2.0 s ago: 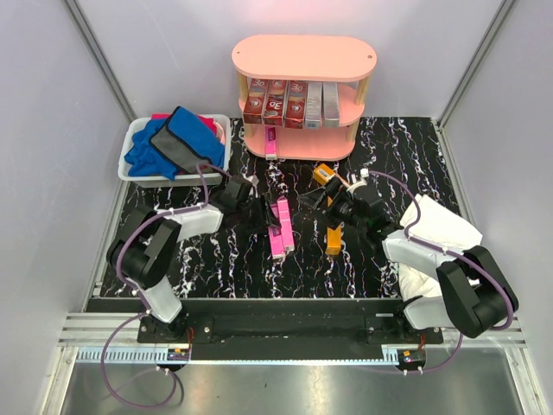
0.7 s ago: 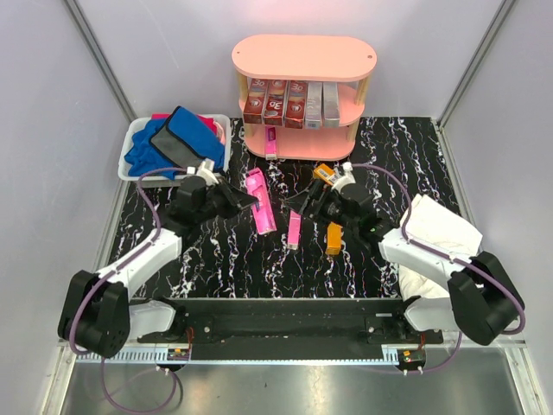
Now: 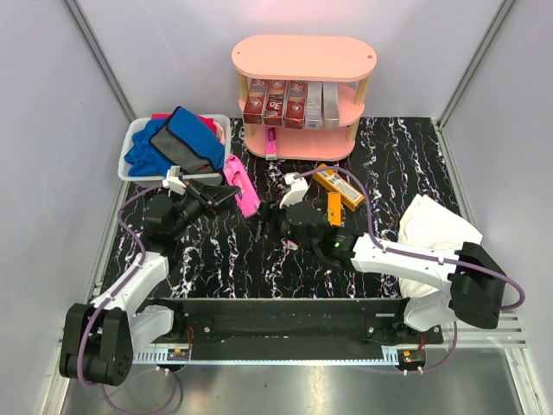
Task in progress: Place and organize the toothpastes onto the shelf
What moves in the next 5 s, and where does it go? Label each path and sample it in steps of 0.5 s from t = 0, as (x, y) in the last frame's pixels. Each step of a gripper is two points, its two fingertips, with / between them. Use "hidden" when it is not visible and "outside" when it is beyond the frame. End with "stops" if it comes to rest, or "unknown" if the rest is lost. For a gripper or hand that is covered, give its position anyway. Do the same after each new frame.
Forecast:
pink toothpaste box: (241, 186) (243, 186) (242, 189) (241, 193) (251, 187) (263, 183) (279, 169) (283, 149) (287, 142) (284, 139) (282, 140)
left gripper: (240, 188)/(236, 194) (240, 188)/(236, 194) (241, 189)/(234, 197) (243, 189)/(232, 200) (240, 196)/(227, 212) (232, 197)/(227, 219) (223, 198)/(226, 223) (217, 197)/(219, 228) (207, 203)/(216, 233) (202, 208)/(213, 237) (199, 210)/(211, 239)
right gripper: (262, 209)/(257, 237) (269, 208)/(263, 237) (261, 213)/(263, 235) (253, 217)/(263, 232) (262, 208)/(272, 219) (276, 201)/(284, 209) (289, 184)/(294, 193) (289, 163)/(294, 170) (289, 152)/(295, 160) (284, 145)/(288, 155) (280, 148)/(284, 163)

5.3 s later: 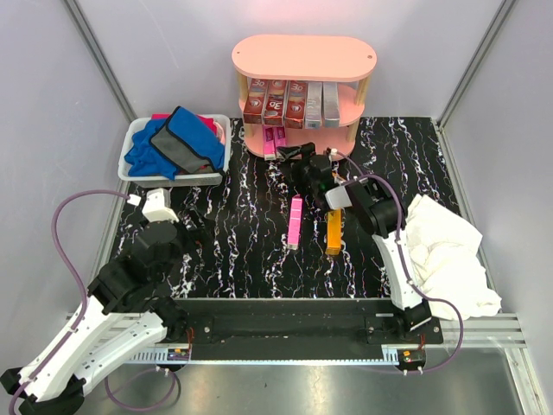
pink toothpaste box: (295, 222) (294, 232) (294, 233) (294, 233) (293, 233) (291, 232) (283, 224) (265, 208) (239, 193) (232, 191) (232, 193)
orange toothpaste box: (347, 190) (363, 192) stops
left gripper: (198, 211)/(210, 240) (218, 206)/(222, 236) (252, 196)/(250, 222) (288, 202)/(275, 217) (304, 210)/(288, 216) (300, 214)/(287, 214) (293, 206)/(283, 203) (270, 190)/(262, 190) (236, 174)/(229, 182) (229, 171)/(221, 180) (230, 174)/(220, 184)
right gripper: (277, 150)/(282, 168) (286, 174)/(293, 195) (316, 171)/(332, 191) (330, 182)/(340, 199) (337, 188)/(344, 203) (339, 188)/(346, 203) (335, 188)/(343, 204) (314, 194)/(326, 210) (262, 212)/(279, 226) (242, 218)/(255, 227) (241, 218)/(250, 225)

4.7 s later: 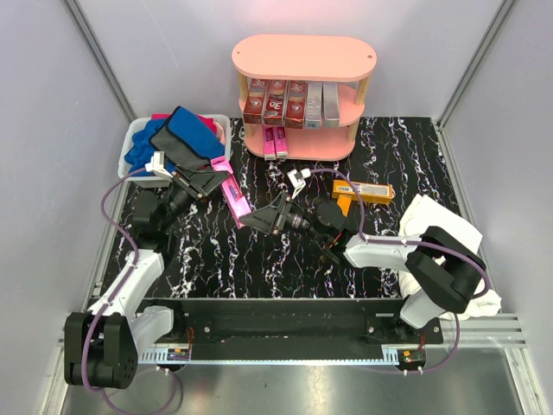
pink toothpaste box: (232, 192) (232, 194) (249, 189) (281, 187) (294, 187) (299, 162) (296, 145) (293, 141) (291, 140) (293, 144) (294, 144)
left gripper: (231, 172)/(222, 181) (230, 175)/(218, 187) (223, 182)/(209, 204) (239, 196)/(230, 217) (239, 197)/(237, 220) (236, 201)/(235, 223) (228, 199)/(230, 225) (220, 201)/(223, 229) (220, 202)/(223, 232) (221, 207)/(225, 236) (222, 209)/(226, 238)
right gripper: (240, 218)/(250, 225) (241, 218)/(250, 225) (255, 210)/(263, 218) (281, 204)/(289, 212) (293, 201)/(301, 208) (297, 174)/(304, 180) (293, 154)/(300, 161) (289, 150)/(297, 157) (288, 147)/(297, 157) (290, 151)/(302, 169) (293, 162)/(302, 177)

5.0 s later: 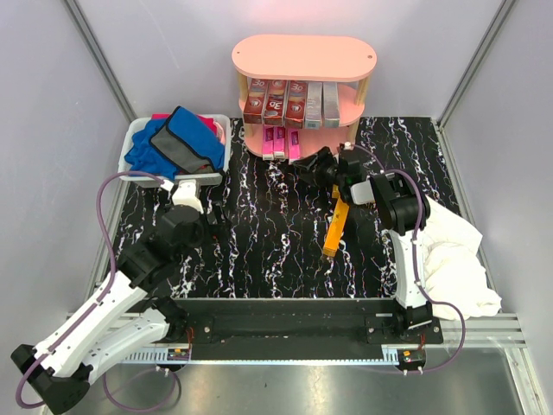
orange toothpaste box: (337, 226) (337, 226) (337, 226) (337, 226) (337, 226) (337, 226) (336, 226) (333, 228) (329, 230) (314, 216) (277, 201)
left gripper: (222, 209)/(226, 238) (222, 208)/(227, 238) (222, 207)/(227, 239) (226, 208)/(233, 239) (266, 203)/(268, 232) (316, 195)/(312, 223) (353, 194)/(343, 216) (348, 203)/(336, 215) (343, 212)/(329, 215) (327, 200)/(315, 195) (283, 182)/(271, 185)
right gripper: (293, 162)/(302, 177) (292, 160)/(300, 171) (291, 160)/(299, 169) (299, 175)/(309, 185) (322, 183)/(334, 194) (351, 188)/(364, 201) (372, 192)/(385, 207) (371, 192)/(386, 207) (371, 192)/(386, 207) (364, 189)/(382, 204) (329, 190)/(349, 205)

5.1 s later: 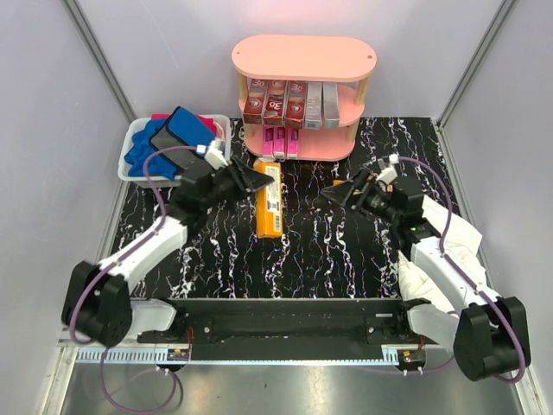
orange toothpaste box: (269, 199) (252, 185) (245, 177) (247, 175) (260, 179) (274, 184) (285, 184) (298, 168) (308, 150) (311, 143) (311, 141)
left gripper: (274, 179)/(262, 184) (251, 164)/(242, 171) (242, 155)/(234, 163) (244, 152)/(235, 163) (241, 164)/(230, 182) (238, 177)/(226, 201) (238, 185)/(225, 207) (237, 190)/(224, 210) (236, 195)/(224, 213) (236, 198)/(224, 215) (237, 201)/(223, 217)
right gripper: (321, 191)/(341, 205) (281, 202)/(298, 212) (260, 207)/(273, 214) (259, 207)/(267, 214) (268, 205)/(277, 212) (277, 203)/(286, 210) (286, 200)/(295, 207) (298, 182)/(306, 188) (308, 162)/(315, 168) (308, 155)/(316, 162) (306, 152)/(315, 164)

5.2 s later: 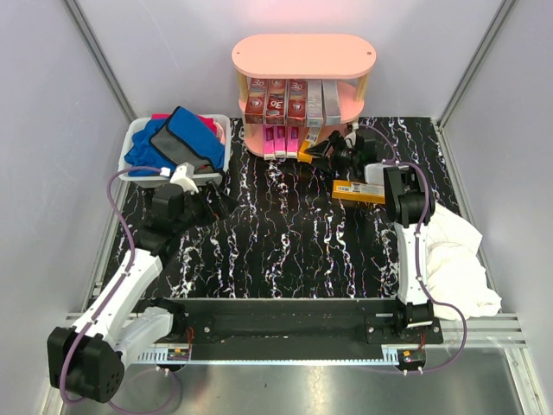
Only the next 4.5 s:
orange toothpaste box: (363, 192) (362, 194) (361, 195) (361, 195) (361, 195) (361, 195) (361, 195) (355, 192) (344, 185) (304, 181)
left gripper: (238, 203)/(223, 218) (238, 206)/(223, 221) (252, 203)/(237, 217) (283, 190)/(271, 210) (342, 171)/(334, 202) (372, 175)/(361, 204) (375, 183)/(364, 207) (366, 188)/(356, 199) (350, 191)/(340, 182) (311, 188)/(299, 185)
right gripper: (305, 150)/(314, 164) (308, 163)/(320, 180) (324, 168)/(338, 186) (347, 173)/(363, 192) (372, 179)/(382, 203) (380, 181)/(387, 206) (380, 181)/(387, 206) (379, 181)/(385, 206) (377, 181)/(384, 206) (365, 180)/(375, 205)

